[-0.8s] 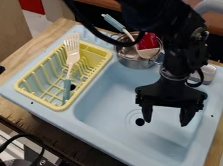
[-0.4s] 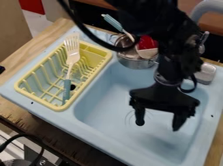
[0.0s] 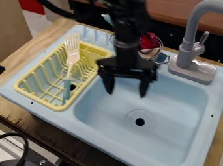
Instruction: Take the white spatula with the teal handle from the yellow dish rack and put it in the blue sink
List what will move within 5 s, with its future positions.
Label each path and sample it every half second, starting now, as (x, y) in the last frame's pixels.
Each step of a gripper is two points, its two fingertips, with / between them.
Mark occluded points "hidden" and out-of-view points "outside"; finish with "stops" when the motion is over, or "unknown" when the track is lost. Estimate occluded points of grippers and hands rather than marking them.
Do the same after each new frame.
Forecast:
white spatula with teal handle: (70, 68) (70, 68) (70, 68) (70, 68) (70, 68) (69, 67) (67, 62) (64, 49) (73, 59) (86, 76) (101, 93)
black robot gripper: (110, 94)/(142, 97) (74, 74)/(103, 77) (53, 69)/(78, 73) (50, 77)/(74, 80) (51, 84)/(73, 89) (61, 85)/(72, 90) (60, 80)/(71, 83) (58, 69)/(70, 69) (72, 80)/(84, 77) (91, 97)/(102, 91) (111, 114)/(120, 106)

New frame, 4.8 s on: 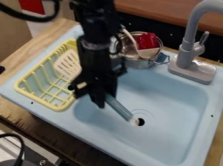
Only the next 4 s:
white spatula with teal handle: (93, 86) (113, 104) (126, 119) (129, 130) (127, 134) (125, 134) (124, 134) stops
black robot gripper: (102, 107)/(112, 100) (124, 124)/(133, 115) (139, 139)/(146, 128) (142, 150)/(150, 138) (143, 153)/(151, 143) (138, 144)/(155, 133) (133, 135)/(160, 122) (123, 120)/(153, 112) (108, 102)/(139, 103)

